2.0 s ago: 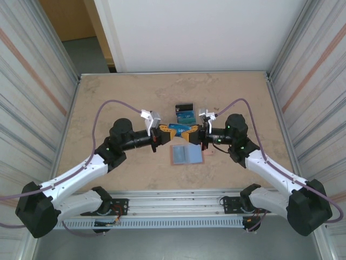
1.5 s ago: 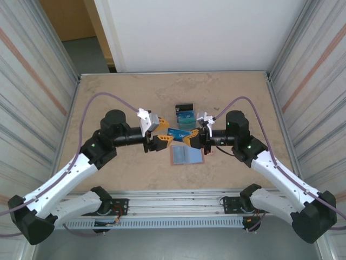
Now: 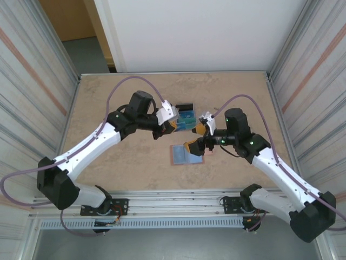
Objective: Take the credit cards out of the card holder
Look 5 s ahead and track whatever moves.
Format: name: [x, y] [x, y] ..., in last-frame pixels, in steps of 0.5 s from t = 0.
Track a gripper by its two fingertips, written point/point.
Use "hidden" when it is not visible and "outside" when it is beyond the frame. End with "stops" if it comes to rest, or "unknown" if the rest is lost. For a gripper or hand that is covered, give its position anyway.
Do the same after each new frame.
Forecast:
blue credit card with logo: [178, 127] [180, 115] [186, 111] [189, 111] [188, 111] [188, 113] [187, 114] stops
robot's left gripper: [177, 127]/[177, 127] [179, 115]/[179, 115] [188, 109]/[188, 109] [190, 110]/[190, 110] [190, 109]/[190, 109] [189, 111]/[189, 111] [189, 111]/[189, 112] [188, 110]/[188, 113] [175, 99]/[180, 111] [142, 114]/[159, 124] [125, 126]/[144, 128]
robot's right gripper: [185, 145]/[192, 131] [203, 122]/[219, 117] [212, 116]/[231, 115] [217, 117]/[237, 118] [218, 117]/[238, 118] [219, 117]/[239, 119] [219, 117]/[239, 119] [219, 117]/[239, 119] [214, 123]/[231, 124] [195, 139]/[208, 137] [176, 152]/[187, 149]

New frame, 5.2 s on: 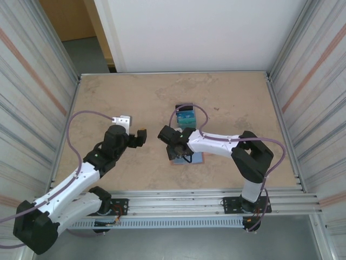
robot's right gripper: [174, 154]/[185, 151] [172, 157]/[183, 154] [173, 158]/[184, 155] [173, 157]/[185, 154] [174, 158]/[185, 156] [175, 159]/[185, 156] [175, 158]/[182, 157] [178, 156]/[184, 155] [183, 153]/[191, 152] [192, 151]/[200, 150] [202, 154]/[210, 154]

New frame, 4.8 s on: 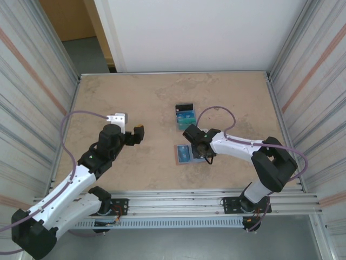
robot's left gripper: [119, 124]/[139, 125] [120, 123]/[140, 124] [144, 134]/[163, 139] [149, 139]/[167, 143] [154, 140]/[172, 145] [159, 140]/[176, 146] [160, 141]/[177, 147] [159, 141]/[177, 147] [159, 140]/[176, 147] [158, 142]/[175, 149] [157, 142]/[174, 149]
robot's right gripper: [199, 153]/[207, 153] [204, 151]/[212, 151] [193, 148]/[199, 149] [186, 152]/[191, 153] [185, 153]/[190, 154] [186, 154]/[190, 155] [184, 154]/[188, 154] stops

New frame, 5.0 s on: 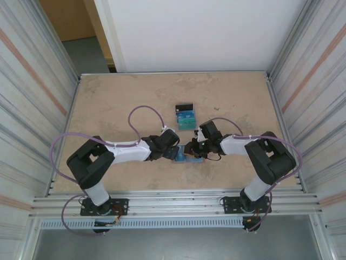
blue credit card with logo: [181, 153] [180, 153] [180, 152] [182, 151] [184, 151] [186, 151] [186, 151] [187, 151] [187, 150] [187, 150] [191, 151]
robot's left gripper: [157, 142]/[174, 149] [157, 142]/[174, 149] [157, 142]/[174, 149] [157, 142]/[174, 149] [157, 141]/[174, 148] [163, 137]/[180, 144] stops
robot's right gripper: [184, 153]/[186, 154] [184, 152]/[185, 153] [185, 151]/[185, 151] [188, 150]/[188, 150] [191, 150]/[191, 150] [191, 150]/[191, 150] [191, 150]/[191, 150] [193, 150]/[193, 150] [191, 148]/[192, 149] [190, 149]/[191, 149] [194, 150]/[194, 150]

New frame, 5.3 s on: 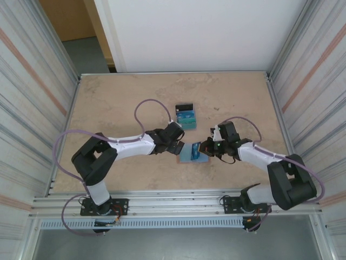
blue credit card with logo: [196, 151] [198, 144] [188, 143] [182, 141] [179, 138] [176, 135] [175, 127] [178, 125] [179, 128] [180, 136] [179, 141]
robot's left gripper: [162, 136]/[179, 144] [162, 126]/[180, 134] [171, 125]/[181, 138] [177, 138]/[180, 145] [180, 147]/[180, 147] [172, 137]/[172, 137] [171, 130]/[171, 130] [174, 129]/[174, 129] [168, 126]/[171, 130] [165, 120]/[171, 134] [178, 136]/[180, 145]
robot's right gripper: [199, 150]/[199, 150] [201, 143]/[201, 143] [191, 141]/[191, 141] [186, 144]/[186, 144] [186, 145]/[187, 143] [192, 135]/[200, 129] [188, 132]/[193, 127] [179, 130]/[180, 127] [182, 131]/[182, 131] [184, 140]/[184, 140] [181, 145]/[181, 145]

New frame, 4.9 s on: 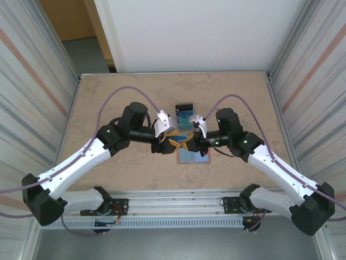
blue credit card with logo: [178, 140] [179, 144] [179, 128] [180, 112] [182, 111] [185, 111] [186, 112] [186, 114] stops
robot's left gripper: [178, 135]/[180, 145] [179, 142]/[179, 143] [172, 127]/[172, 127] [180, 111]/[180, 111] [185, 108]/[185, 108] [187, 107]/[187, 107] [188, 110]/[189, 110] [188, 112]/[188, 112] [188, 111]/[188, 112] [179, 102]/[184, 115] [153, 115]/[168, 127]
robot's right gripper: [181, 144]/[181, 144] [182, 147]/[182, 146] [186, 143]/[191, 132] [194, 137]/[205, 125] [203, 129]/[219, 121] [203, 128]/[219, 121] [204, 128]/[221, 121] [205, 128]/[221, 121] [205, 128]/[221, 122] [206, 127]/[222, 126] [191, 140]/[203, 139]

